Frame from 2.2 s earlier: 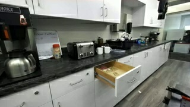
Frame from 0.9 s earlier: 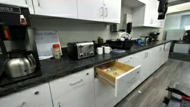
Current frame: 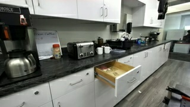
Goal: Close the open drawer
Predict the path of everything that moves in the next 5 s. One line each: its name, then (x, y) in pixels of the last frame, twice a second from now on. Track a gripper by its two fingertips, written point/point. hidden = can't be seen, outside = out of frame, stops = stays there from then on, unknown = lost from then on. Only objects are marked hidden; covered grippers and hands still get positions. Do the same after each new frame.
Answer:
wooden drawer with white front: (118, 76) (118, 76) (118, 76) (118, 76) (118, 76) (118, 76) (118, 76) (117, 75) (114, 73) (111, 72) (108, 71)
gripper: (162, 19)/(160, 19) (166, 33)/(163, 34) (162, 46)/(159, 48) (156, 54)/(152, 57) (153, 65)/(149, 68) (149, 73)/(146, 77) (143, 77)/(139, 81) (135, 75)/(131, 79) (129, 73)/(125, 76) (126, 71)/(121, 74) (122, 69)/(118, 72)

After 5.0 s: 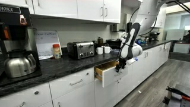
wooden drawer with white front: (108, 71) (105, 70) (103, 68) (102, 68) (102, 68) (100, 67) stops
gripper: (122, 69)/(118, 72) (119, 68)/(114, 71) (117, 67)/(113, 71) (116, 67)/(112, 70) (116, 67)/(112, 70) (114, 66)/(110, 69) (112, 65)/(108, 69) (112, 63)/(108, 67) (110, 62)/(106, 65) (109, 54)/(104, 56) (113, 49)/(108, 50)

